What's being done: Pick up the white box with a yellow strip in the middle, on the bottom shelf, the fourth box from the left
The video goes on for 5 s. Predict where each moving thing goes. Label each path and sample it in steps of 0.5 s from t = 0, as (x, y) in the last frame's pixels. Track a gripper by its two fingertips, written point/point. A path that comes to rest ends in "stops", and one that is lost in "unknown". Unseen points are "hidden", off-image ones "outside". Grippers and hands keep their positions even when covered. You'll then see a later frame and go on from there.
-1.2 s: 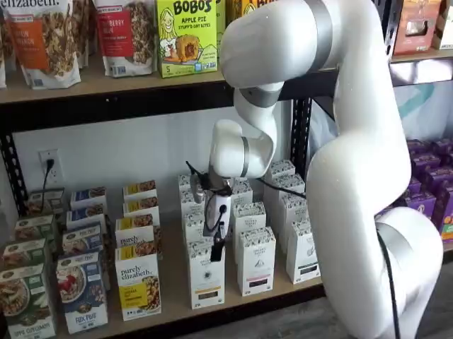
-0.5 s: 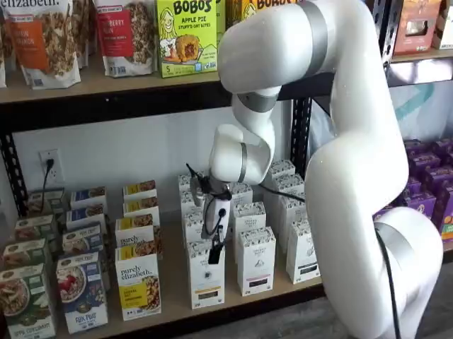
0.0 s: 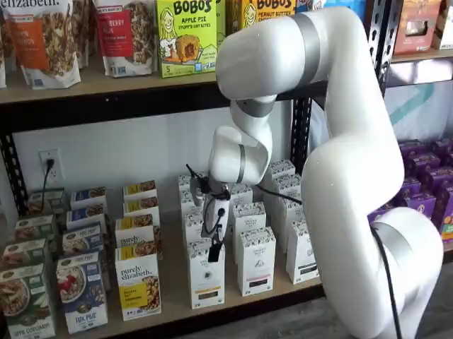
gripper: (214, 258)/(207, 236) (211, 257)/(204, 236) (211, 256)/(204, 235) (211, 256)/(205, 236) (211, 258)/(205, 237) (211, 257)/(205, 236) (212, 254)/(206, 233) (213, 257)/(207, 237) (212, 263)/(206, 242) stops

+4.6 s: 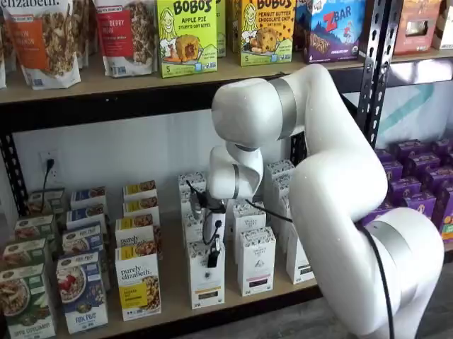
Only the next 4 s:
white box with yellow strip: (207, 274) (207, 274) (207, 274) (207, 275) (210, 276) (215, 277) (222, 279) (230, 282) (236, 284)
gripper: (212, 262)/(207, 246) (212, 262)/(207, 246) (211, 263)/(206, 246) (210, 262)/(206, 249) (212, 262)/(208, 249) (219, 264)/(215, 250) (226, 263)/(221, 249) (233, 265)/(227, 250) (243, 267)/(237, 251)

